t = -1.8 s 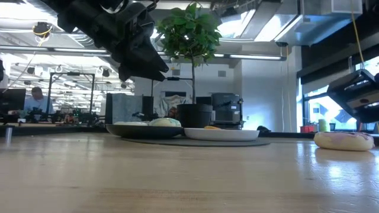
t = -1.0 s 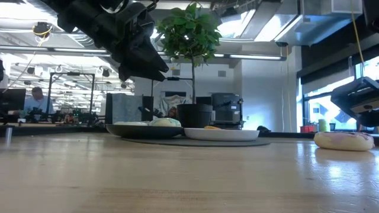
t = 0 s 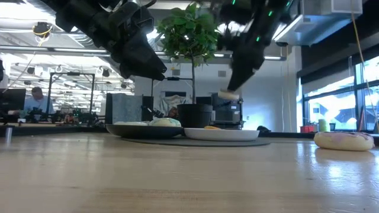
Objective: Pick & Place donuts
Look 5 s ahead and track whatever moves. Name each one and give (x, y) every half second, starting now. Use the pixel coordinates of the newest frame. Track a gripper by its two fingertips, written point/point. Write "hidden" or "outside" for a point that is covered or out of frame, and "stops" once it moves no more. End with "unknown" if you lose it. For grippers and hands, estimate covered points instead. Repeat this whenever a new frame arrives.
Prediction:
small white-iced donut: (229, 95) (223, 121) (223, 123) (223, 124) stops
robot's right gripper: (228, 94)/(228, 94) (223, 120)/(223, 119) (222, 124)/(222, 123) (222, 122)/(222, 121) (222, 116)/(222, 116) (223, 119)/(221, 118) (221, 120)/(219, 118) (221, 121)/(220, 121) (221, 121)/(221, 121) (224, 119)/(223, 119) (224, 120)/(222, 118)

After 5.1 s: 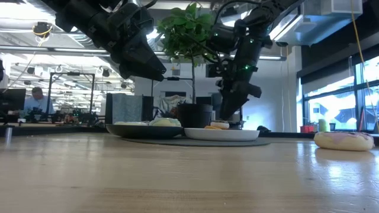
robot's right gripper: (224, 120)/(221, 118) (221, 119)/(218, 116) (220, 119)/(218, 116) (220, 119)/(218, 116) (223, 128)/(220, 126) (221, 126)/(220, 124) (221, 121)/(221, 120) (226, 121)/(225, 121) (227, 123)/(226, 121) (233, 123)/(231, 120) (251, 76)/(250, 75)

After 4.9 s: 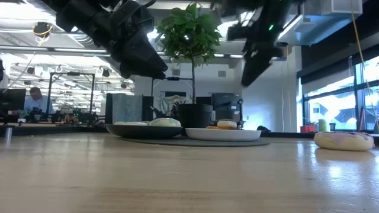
large purple-iced donut: (344, 141) (344, 141) (344, 141) (344, 141) (344, 141) (341, 139) (328, 132) (256, 98) (187, 108) (171, 135) (172, 139)
robot's left gripper: (164, 77)/(166, 70) (189, 42)/(189, 32) (209, 67)/(209, 59) (204, 76)/(204, 68) (199, 84)/(198, 76) (197, 87)/(195, 79) (179, 88)/(176, 78) (144, 52)/(141, 42) (124, 54)/(122, 46) (123, 52)/(121, 44) (141, 63)/(141, 58)
robot's right gripper: (244, 88)/(243, 86) (277, 61)/(273, 64) (316, 86)/(317, 89) (323, 111)/(327, 110) (338, 130)/(342, 126) (341, 136)/(343, 133) (345, 135)/(345, 135) (247, 77)/(247, 77) (178, 109)/(178, 109) (174, 125)/(173, 124) (216, 102)/(210, 103)

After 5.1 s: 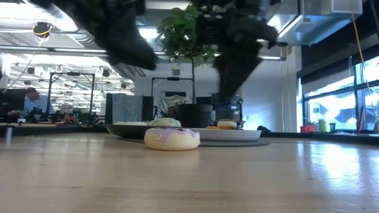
large purple-iced donut: (172, 139) (172, 139) (171, 135) (170, 135) (169, 134) (166, 107) (150, 96) (149, 109) (147, 114) stops
robot's left gripper: (154, 67)/(155, 61) (175, 108)/(175, 106) (171, 128)/(172, 128) (170, 129)/(170, 129) (169, 130)/(169, 130) (167, 103)/(167, 103) (147, 91)/(147, 91) (145, 108)/(145, 108) (142, 110)/(143, 110) (141, 110)/(143, 110) (139, 93)/(144, 93)
robot's right gripper: (227, 100)/(221, 102) (249, 86)/(251, 90) (245, 84)/(245, 88) (245, 84)/(245, 88) (245, 84)/(245, 88) (246, 86)/(246, 89) (245, 86)/(245, 89) (246, 87)/(246, 90) (248, 89)/(247, 91) (248, 89)/(247, 91) (258, 87)/(255, 91)

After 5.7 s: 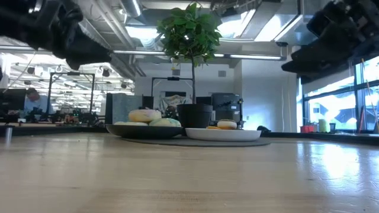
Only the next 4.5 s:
robot's left gripper: (111, 59)/(110, 54) (105, 49)/(104, 43) (103, 51)/(102, 45) (103, 55)/(103, 51) stops
robot's right gripper: (291, 56)/(282, 67) (305, 49)/(294, 60) (310, 47)/(298, 58) (305, 44)/(295, 52) (308, 47)/(298, 55) stops

